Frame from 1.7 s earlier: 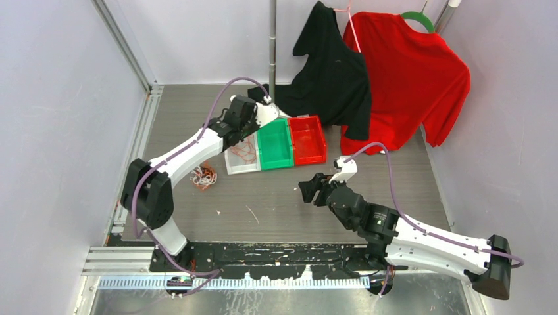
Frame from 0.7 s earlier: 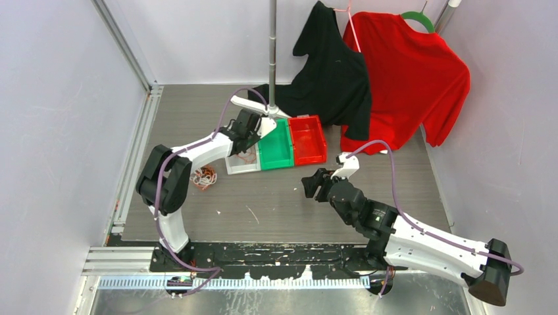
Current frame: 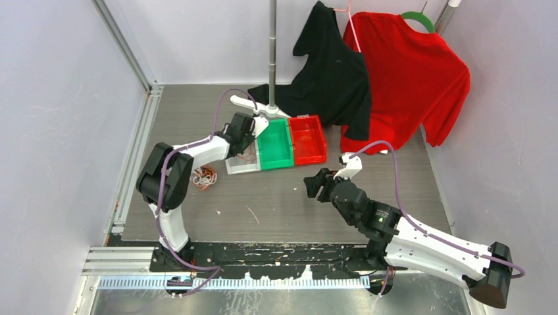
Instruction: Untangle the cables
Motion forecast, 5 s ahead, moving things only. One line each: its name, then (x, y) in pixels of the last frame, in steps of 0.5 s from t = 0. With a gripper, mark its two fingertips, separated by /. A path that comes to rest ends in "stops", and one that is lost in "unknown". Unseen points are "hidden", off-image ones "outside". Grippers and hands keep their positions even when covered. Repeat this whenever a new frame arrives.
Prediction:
tangled orange, black and white cable bundle: (203, 177) (203, 177) (203, 177) (203, 177) (204, 177) (204, 178) (204, 178) (204, 178) (204, 178) (215, 181) (225, 188)
thick white cable: (202, 178) (202, 178) (202, 178) (202, 178) (204, 178) (204, 178) (203, 179) (203, 179) (204, 179) (213, 182) (224, 190)
robot's left gripper: (238, 142)/(239, 142) (228, 119)/(247, 134) (199, 136)/(218, 149) (189, 163)/(198, 168) (193, 166)/(194, 168) (201, 164)/(201, 164) (193, 165)/(204, 181) (192, 162)/(199, 173) (195, 166)/(197, 171) (205, 171)/(205, 171) (225, 186)/(226, 187)
robot's right gripper: (305, 179)/(320, 179) (305, 179)/(320, 179) (304, 179)/(319, 178) (298, 182)/(312, 181) (297, 183)/(310, 182) (292, 182)/(304, 181) (276, 177)/(291, 174) (277, 175)/(291, 173) (278, 175)/(289, 173) (278, 175)/(289, 173) (267, 178)/(285, 174)

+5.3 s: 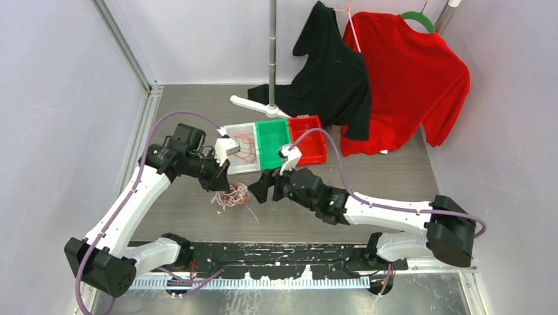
tangled orange, black and white cable bundle: (232, 195) (242, 205) (239, 204) (236, 193) (246, 201) (255, 207) (259, 211) (264, 215) (263, 215) (256, 211) (254, 208)
thick white cable: (231, 196) (239, 206) (235, 205) (231, 192) (245, 192) (249, 199) (254, 206) (264, 210) (267, 214) (259, 211) (257, 208)
robot's left gripper: (229, 188)/(230, 188) (233, 190)/(233, 190) (236, 188)/(237, 188) (242, 180)/(242, 181) (237, 156)/(237, 157) (230, 150)/(232, 155) (235, 191)/(238, 202) (245, 200)/(246, 212) (263, 200)/(263, 215) (261, 206)/(261, 207) (255, 201)/(256, 201)
robot's right gripper: (249, 186)/(267, 178) (235, 191)/(252, 182) (232, 190)/(249, 182) (229, 190)/(245, 182) (250, 199)/(264, 193) (263, 205)/(275, 200) (265, 202)/(271, 199) (273, 205)/(284, 202) (282, 220)/(292, 218) (268, 214)/(276, 212) (269, 210)/(269, 210)

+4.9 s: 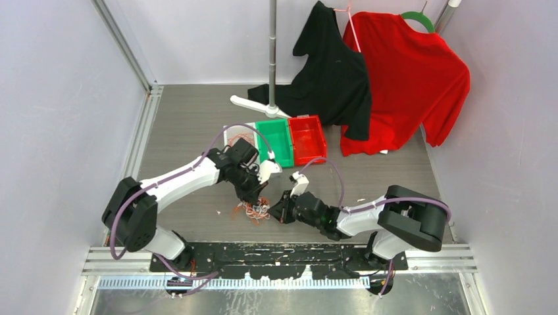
tangled orange, black and white cable bundle: (254, 210) (259, 197) (241, 201) (239, 206) (237, 202) (237, 200) (236, 198) (243, 202) (238, 205) (238, 203) (244, 198)
thick white cable: (256, 210) (261, 197) (260, 195) (239, 196) (234, 197) (231, 198) (229, 198) (238, 201) (232, 204) (236, 200) (248, 191)
robot's left gripper: (256, 202)/(257, 203) (251, 191)/(251, 191) (233, 194)/(234, 195) (208, 210)/(208, 211) (218, 190)/(223, 210) (229, 182)/(239, 198) (239, 188)/(242, 191) (241, 191)/(242, 191) (238, 190)/(239, 191) (238, 188)/(238, 189) (234, 193)/(234, 194)
robot's right gripper: (269, 210)/(269, 210) (277, 198)/(277, 198) (311, 184)/(311, 184) (339, 153)/(339, 153) (285, 171)/(301, 168) (259, 193)/(276, 190) (270, 186)/(281, 186) (258, 185)/(275, 186) (245, 186)/(254, 188) (250, 184)/(250, 184) (291, 159)/(291, 159)

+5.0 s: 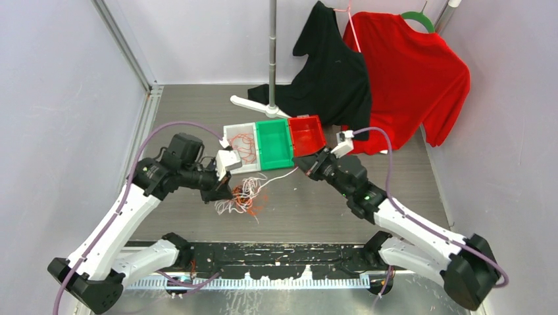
tangled orange, black and white cable bundle: (244, 198) (236, 201) (229, 198) (257, 203) (287, 208) (286, 207) (283, 205) (281, 204) (274, 206) (266, 208) (265, 204)
thick white cable: (249, 190) (265, 181) (280, 172) (301, 177) (322, 181) (305, 165) (285, 157) (279, 158) (266, 168) (255, 170) (252, 163)
robot's left gripper: (232, 195)/(233, 196) (213, 207)/(213, 208) (198, 213)/(198, 214) (192, 214)/(192, 215) (210, 183)/(212, 210) (240, 153)/(251, 180) (276, 147)/(285, 170) (281, 156)/(281, 156) (268, 153)/(269, 154) (258, 148)/(258, 150) (256, 148)/(256, 149)
robot's right gripper: (295, 158)/(295, 158) (329, 131)/(329, 131) (368, 111)/(368, 111) (411, 95)/(411, 95) (345, 97)/(346, 97) (301, 73)/(301, 73) (262, 62)/(262, 62) (256, 62)/(256, 62) (275, 109)/(286, 107) (278, 171)/(294, 162) (256, 182)/(269, 173)

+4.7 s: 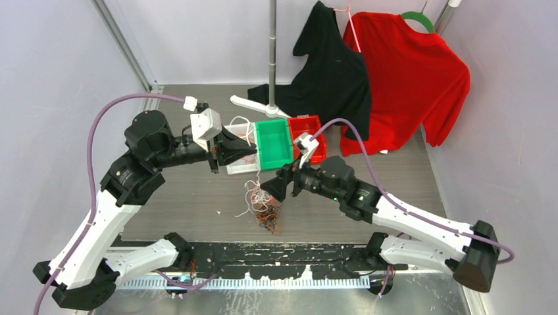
tangled orange, black and white cable bundle: (265, 208) (266, 201) (263, 194) (263, 203) (261, 225) stops
thick white cable: (253, 165) (251, 160) (237, 147) (214, 115) (157, 99) (212, 133) (215, 139) (218, 145) (222, 150) (228, 152) (237, 153)
thin orange cable: (242, 148) (242, 148) (242, 148) (242, 148) (242, 148) (242, 147) (236, 143) (231, 139) (226, 139) (220, 147) (215, 153)
white bin: (242, 148) (242, 148) (242, 148) (242, 148) (242, 148) (241, 147) (234, 144) (228, 141) (223, 141) (218, 147) (214, 153)
green bin: (275, 144) (275, 144) (275, 144) (275, 144) (275, 144) (273, 145) (266, 146) (259, 147) (253, 149) (250, 152) (248, 154)
red bin: (307, 140) (307, 140) (307, 140) (307, 140) (307, 140) (306, 141) (299, 147) (292, 153) (286, 156) (283, 156) (281, 156)
robot's left gripper: (257, 147)/(257, 148) (254, 147)/(254, 148) (243, 125)/(244, 127) (208, 72)/(209, 74) (134, 29)/(136, 31) (215, 93)/(216, 94) (226, 109)/(227, 110) (222, 113)/(223, 115) (223, 115)/(224, 117) (226, 115)/(227, 116) (243, 108)/(244, 109)
robot's right gripper: (262, 184)/(276, 172) (254, 176)/(267, 169) (260, 191)/(270, 186) (267, 204)/(278, 200) (270, 211)/(287, 204) (272, 160)/(295, 157) (289, 155)/(309, 152) (268, 160)/(283, 157) (261, 164)/(270, 162) (259, 169)/(267, 166) (262, 147)/(285, 143)

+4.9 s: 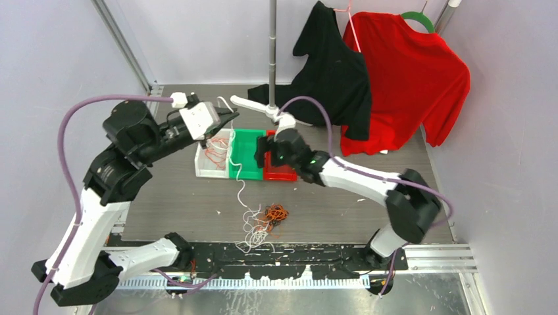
thick white cable: (233, 154) (269, 140) (282, 148) (285, 157) (282, 159) (280, 159) (280, 159) (280, 159) (278, 159) (278, 159) (280, 156)
robot's left gripper: (239, 110)/(240, 111) (272, 102)/(273, 103) (295, 120)/(295, 121) (294, 140)/(295, 141) (288, 140)/(288, 141) (285, 127)/(289, 142) (266, 132)/(270, 151) (233, 137)/(244, 157) (224, 141)/(237, 159) (211, 147)/(225, 167) (209, 158)/(223, 178)
robot's right gripper: (256, 156)/(279, 151) (303, 140)/(320, 143) (316, 145)/(329, 148) (320, 145)/(333, 149) (322, 145)/(332, 148) (322, 145)/(332, 149) (306, 154)/(317, 156) (274, 177)/(283, 177) (270, 157)/(274, 157) (275, 146)/(291, 144) (271, 207)/(286, 198)

